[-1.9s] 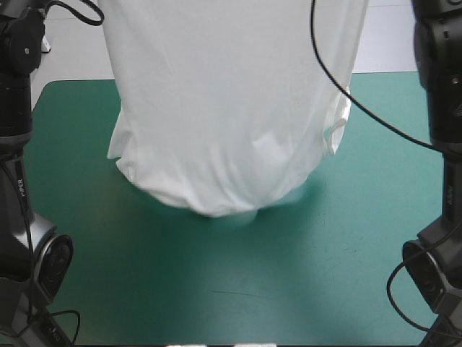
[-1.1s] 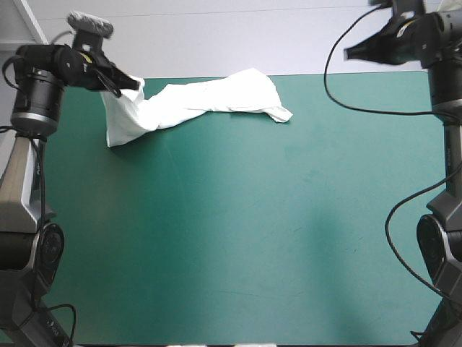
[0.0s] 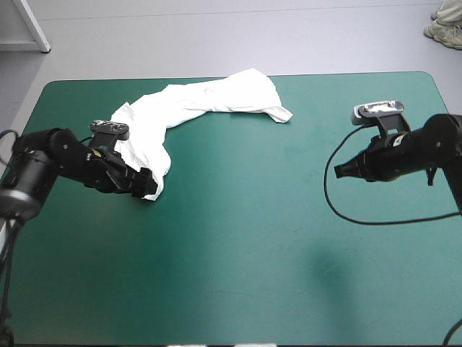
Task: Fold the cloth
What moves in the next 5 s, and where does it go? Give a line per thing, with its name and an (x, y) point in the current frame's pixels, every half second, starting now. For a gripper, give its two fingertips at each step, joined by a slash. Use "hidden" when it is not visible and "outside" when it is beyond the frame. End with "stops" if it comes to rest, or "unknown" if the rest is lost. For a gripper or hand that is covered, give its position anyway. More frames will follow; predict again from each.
white T-shirt: (191, 119) (191, 119) (191, 119) (191, 119) (191, 119) (191, 119) (191, 118) (194, 117) (209, 115) (224, 113) (221, 160)
left gripper: (127, 179)/(150, 187) (129, 178)/(153, 186) (135, 181)/(154, 188) (143, 183)/(147, 184) (143, 183)/(147, 184) (143, 183)/(147, 184) (145, 183)/(149, 184) (147, 181)/(151, 183) outside outside (3, 55)/(7, 58)
right gripper: (354, 171)/(351, 172) (354, 184)/(350, 185) (352, 185)/(349, 186) (341, 164)/(331, 165) (313, 121)/(299, 119) (289, 109)/(274, 106) (283, 118)/(275, 118) (279, 111)/(276, 112) outside outside (434, 32)/(430, 35)

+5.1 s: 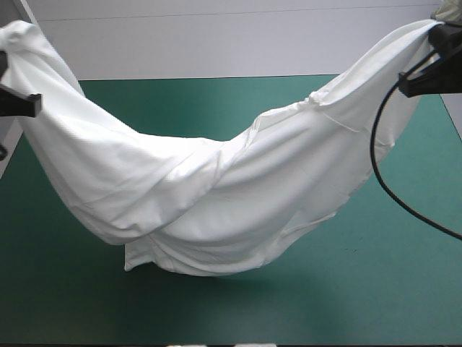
white T-shirt: (220, 166) (227, 168) (227, 175) stops
left gripper: (3, 55)/(7, 58) (122, 88)/(126, 90) (142, 104)/(164, 111) (119, 110)/(144, 115) (115, 135)/(141, 141) (137, 184)/(161, 193) (158, 233)/(181, 245) (170, 252)/(178, 257) (172, 252)/(176, 255) (167, 251)/(172, 253) (161, 242)/(165, 244)
right gripper: (434, 32)/(430, 35) (342, 62)/(338, 64) (323, 97)/(303, 99) (338, 112)/(316, 114) (348, 126)/(326, 128) (351, 140)/(329, 142) (355, 154)/(332, 156) (354, 154)/(332, 156) (359, 149)/(338, 150) (339, 155)/(321, 156) (328, 149)/(316, 150)

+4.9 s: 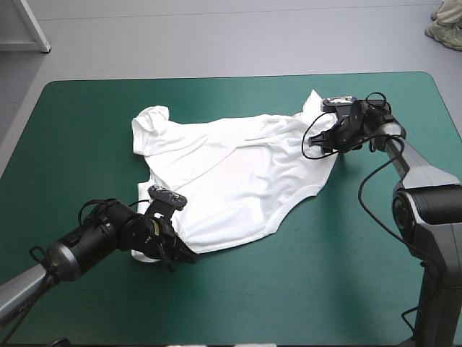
white T-shirt: (227, 175) (226, 176) (226, 173) (227, 171) (227, 171) (227, 171) (229, 167) (221, 129) (219, 99) (243, 108) (254, 141)
left gripper: (161, 247)/(165, 249) (160, 229)/(165, 231) (160, 212)/(164, 215) (158, 209)/(171, 216) (150, 234)/(176, 250) (164, 246)/(172, 251) (172, 228)/(177, 230) (101, 123)/(105, 126) (41, 36)/(45, 40) outside (139, 37)/(144, 40)
right gripper: (333, 151)/(317, 152) (318, 144)/(314, 145) (324, 120)/(321, 120) (328, 105)/(325, 105) (328, 104)/(325, 105) (328, 105)/(325, 105) (329, 103)/(326, 104) (365, 49)/(361, 50) (396, 3)/(391, 4) outside (356, 4)/(352, 6)

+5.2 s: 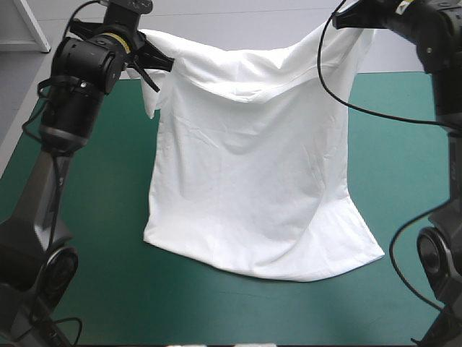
white T-shirt: (255, 159) (258, 168) (258, 170) (258, 171) (258, 171) (258, 171) (258, 172) (259, 172) (258, 173) (257, 166) (257, 158)
left gripper: (139, 37)/(144, 40) (176, 63)/(180, 65) (153, 92)/(167, 99) (131, 123)/(155, 134) (141, 189)/(163, 199) (148, 215)/(167, 223) (158, 218)/(168, 222) (161, 217)/(166, 219) (156, 213)/(160, 215) (153, 185)/(158, 188) (151, 155)/(156, 157)
right gripper: (356, 4)/(352, 6) (318, 54)/(314, 55) (340, 102)/(326, 103) (362, 150)/(340, 152) (373, 201)/(349, 204) (378, 223)/(353, 226) (380, 228)/(356, 231) (376, 234)/(354, 236) (365, 242)/(348, 244) (363, 220)/(351, 222) (362, 194)/(355, 196)

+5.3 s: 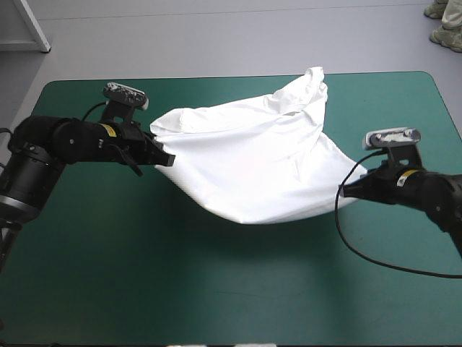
white T-shirt: (257, 154) (247, 144) (245, 143) (245, 121) (229, 76) (229, 95) (244, 142) (245, 181) (242, 202) (242, 207) (242, 210)
left gripper: (150, 140)/(154, 142) (85, 61)/(90, 65) (56, 9)/(61, 13) (71, 1)/(76, 5) outside (128, 59)/(132, 62) (141, 166)/(145, 168) (127, 256)/(131, 259) (115, 298)/(119, 301) (111, 287)/(128, 291) (110, 246)/(140, 250)
right gripper: (362, 181)/(357, 183) outside outside outside outside (364, 56)/(360, 58) (360, 163)/(355, 165) (369, 244)/(365, 245) (374, 285)/(370, 286) (376, 290)/(361, 291) (381, 277)/(353, 277)

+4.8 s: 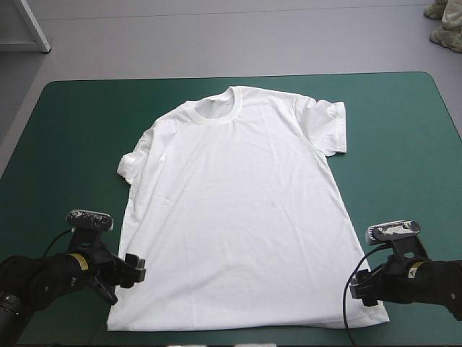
white T-shirt: (242, 210) (242, 210) (242, 210) (242, 210) (242, 210) (240, 204) (237, 194) (226, 143) (229, 107) (232, 112) (235, 126)
left gripper: (108, 270)/(140, 275) (113, 204)/(139, 206) (126, 186)/(143, 188) (134, 186)/(138, 187) (134, 186)/(138, 187) (129, 172)/(133, 172) (120, 146)/(125, 147) (92, 71)/(96, 72) (85, 33)/(90, 35) (94, 59)/(99, 61) (106, 98)/(110, 100)
right gripper: (380, 283)/(352, 283) (381, 266)/(354, 266) (377, 253)/(351, 253) (360, 217)/(338, 217) (337, 181)/(319, 183) (326, 158)/(318, 159) (323, 130)/(319, 131) (342, 62)/(338, 63) (352, 15)/(347, 17) (355, 49)/(351, 51) (358, 100)/(354, 101)

